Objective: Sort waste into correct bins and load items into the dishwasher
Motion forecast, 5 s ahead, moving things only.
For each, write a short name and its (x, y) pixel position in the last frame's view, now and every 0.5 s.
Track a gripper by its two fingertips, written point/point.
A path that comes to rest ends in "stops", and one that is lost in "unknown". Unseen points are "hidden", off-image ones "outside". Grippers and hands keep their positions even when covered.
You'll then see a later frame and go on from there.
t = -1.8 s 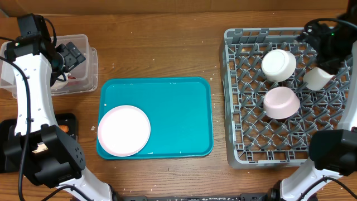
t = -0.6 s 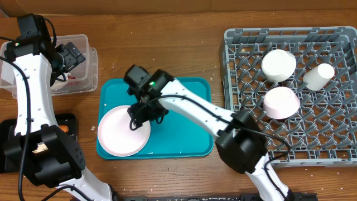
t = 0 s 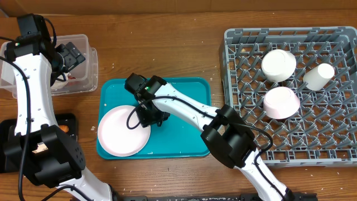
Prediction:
pink plate: (124, 131) (133, 127) (178, 91) (245, 50) (273, 42) (267, 50) (264, 53) (261, 58) stops
robot's right gripper: (146, 125)/(156, 121) (159, 120)/(159, 120) (203, 88)/(203, 88) (295, 44)/(296, 44) (301, 53)/(301, 53) (292, 55)/(292, 55) (292, 60)/(292, 60) (281, 61)/(284, 61) (241, 58)/(272, 64) (232, 76)/(266, 84) (197, 97)/(227, 101)

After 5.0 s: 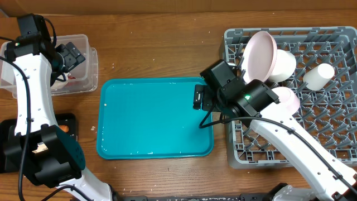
robot's right gripper: (197, 97)/(227, 101) (199, 104)/(228, 107) (207, 86)/(236, 90) (235, 93)/(260, 98) (250, 111)/(274, 110) (255, 112)/(282, 108) (255, 112)/(283, 108) (258, 113)/(286, 112) stops

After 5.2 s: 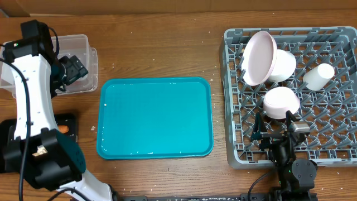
robot's left gripper: (57, 93)/(82, 76) (76, 105)/(101, 92) (94, 117)/(119, 110) (97, 123)/(121, 118) (98, 128)/(122, 122) (103, 130)/(127, 126) (108, 120)/(135, 121) (109, 118)/(136, 120) (109, 116)/(137, 120) (104, 116)/(134, 120) (101, 116)/(131, 119)

